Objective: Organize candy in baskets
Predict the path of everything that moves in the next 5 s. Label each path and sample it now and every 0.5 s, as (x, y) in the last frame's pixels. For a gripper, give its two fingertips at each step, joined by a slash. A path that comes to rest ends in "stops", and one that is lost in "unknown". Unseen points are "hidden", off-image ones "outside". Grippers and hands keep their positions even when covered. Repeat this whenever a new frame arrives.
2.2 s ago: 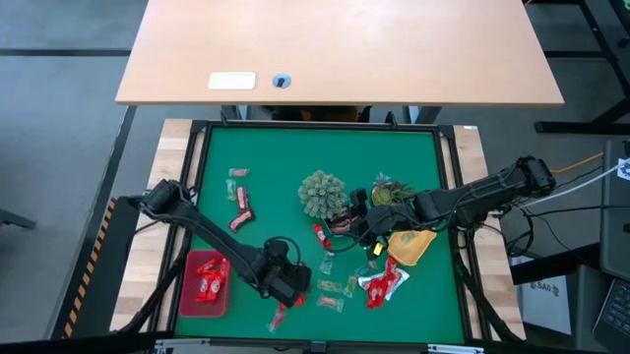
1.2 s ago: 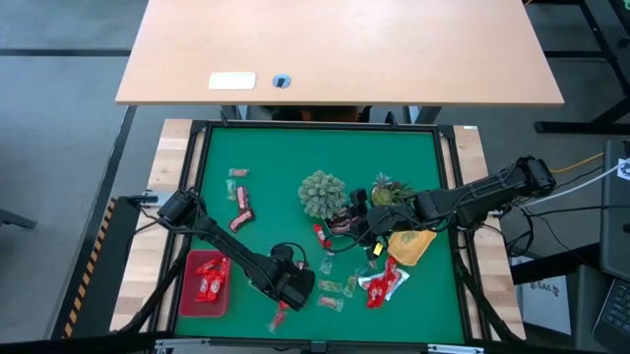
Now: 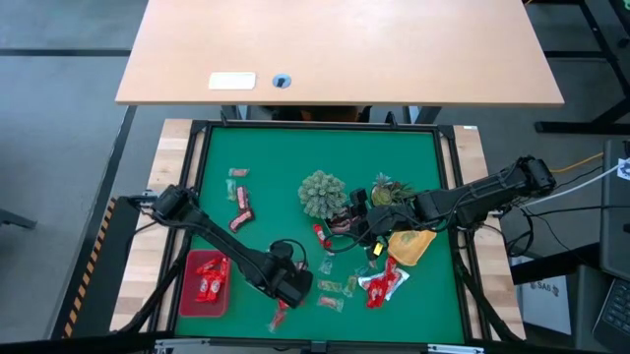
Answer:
red wrapped candy bar: hidden (258, 281) hidden hidden hidden (213, 277) stops
robot's left gripper: (287, 272)/(287, 272) (260, 267)/(260, 267) (215, 272)/(215, 273) (204, 277)/(207, 280) (224, 268)/(233, 274) (265, 265)/(276, 271) (292, 264)/(303, 268) (296, 271)/(307, 275) (299, 275)/(310, 278) (299, 279)/(310, 282) (302, 280)/(309, 281)

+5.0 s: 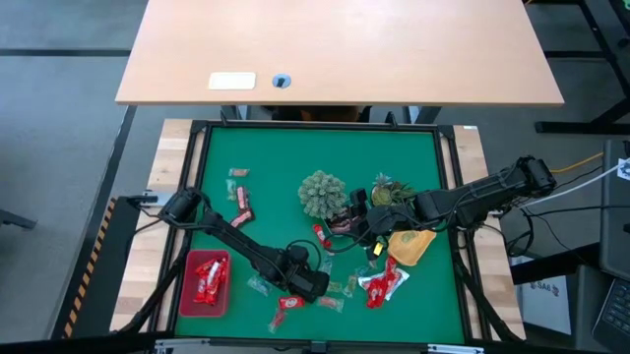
robot's left gripper: (302, 280)/(309, 281) (312, 262)/(318, 265) (340, 234)/(345, 238) (349, 212)/(352, 218) (349, 203)/(353, 214) stops
robot's right gripper: (341, 232)/(338, 219) (342, 233)/(338, 220) (347, 231)/(344, 217) (362, 249)/(359, 236) (370, 258)/(367, 246) (389, 288)/(383, 274) (392, 289)/(386, 276) (394, 283)/(388, 272) (391, 279)/(384, 268) (390, 276)/(386, 271) (388, 274)/(388, 274)

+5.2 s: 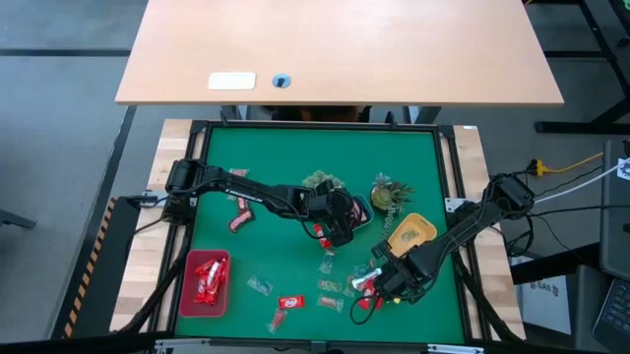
robot's left gripper: (350, 206)/(354, 218) (350, 209)/(354, 221) (352, 225)/(354, 237) (350, 239)/(351, 252) (349, 244)/(350, 257) (345, 242)/(347, 254) (344, 243)/(347, 255) (333, 238)/(336, 251) (331, 241)/(333, 254) (335, 241)/(337, 252) (335, 243)/(336, 247)
robot's right gripper: (388, 274)/(388, 274) (385, 271)/(385, 271) (377, 259)/(377, 259) (359, 249)/(359, 249) (350, 244)/(350, 244) (350, 244)/(350, 244) (347, 245)/(347, 245) (345, 244)/(345, 244) (340, 243)/(340, 243) stops

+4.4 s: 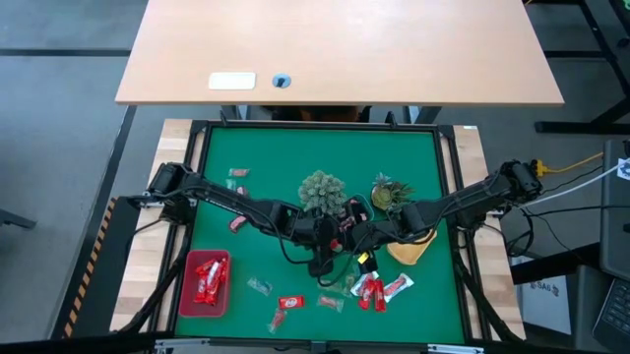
red wrapped candy bar: (336, 244) (336, 242) (335, 242) (317, 246) (289, 253) hidden hidden hidden (203, 269) stops
robot's left gripper: (334, 241)/(336, 254) (335, 242)/(336, 247) (335, 243)/(336, 246) (322, 242)/(323, 246) (255, 255)/(255, 258) (211, 266)/(211, 269) (198, 269)/(202, 277) (225, 229)/(234, 239) (243, 219)/(250, 229) (235, 217)/(242, 227) (238, 217)/(243, 225)
robot's right gripper: (338, 240)/(338, 240) (336, 241)/(336, 241) (336, 242)/(336, 240) (349, 243)/(346, 230) (357, 246)/(353, 234) stops

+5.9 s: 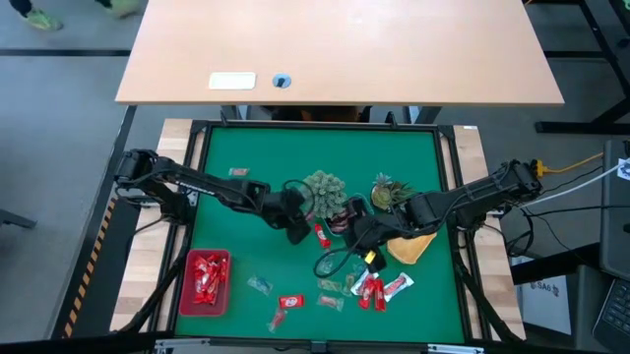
brown wrapped candy bar: hidden hidden hidden (324, 233) (325, 231) hidden hidden hidden (341, 225) stops
robot's left gripper: (303, 226)/(306, 229) (323, 238)/(324, 241) (324, 245)/(325, 249) (324, 245)/(325, 249) (320, 237)/(322, 244) (316, 231)/(320, 240) (312, 224)/(316, 233) (276, 210)/(283, 218) (244, 199)/(253, 206) (242, 202)/(251, 207) (234, 203)/(243, 208)
robot's right gripper: (344, 246)/(340, 234) (334, 241)/(329, 229) (331, 239)/(325, 229) (328, 234)/(328, 234) (333, 234)/(333, 234) (355, 215)/(355, 215) (355, 210)/(355, 210) stops

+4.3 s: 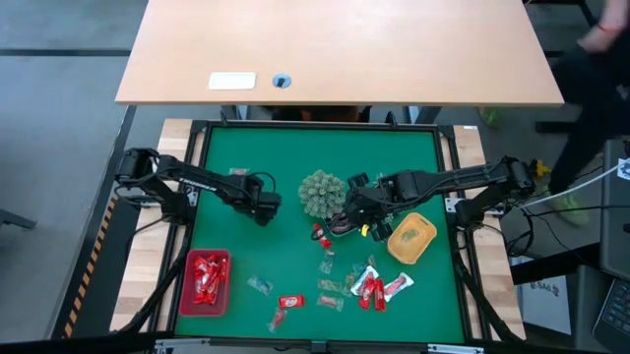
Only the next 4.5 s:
robot's left gripper: (241, 202)/(251, 208) (238, 202)/(247, 207) (235, 204)/(242, 208) (252, 213)/(256, 216) (287, 228)/(289, 232) (310, 237)/(312, 241) (317, 230)/(318, 235) (315, 238)/(316, 243) stops
robot's right gripper: (357, 214)/(353, 206) (357, 214)/(353, 206) (357, 214)/(353, 206) (357, 215)/(353, 206) (350, 226)/(346, 218) (335, 225)/(331, 217) (335, 228)/(331, 219) (335, 226)/(332, 217) (335, 232)/(331, 223) (333, 229)/(331, 226)

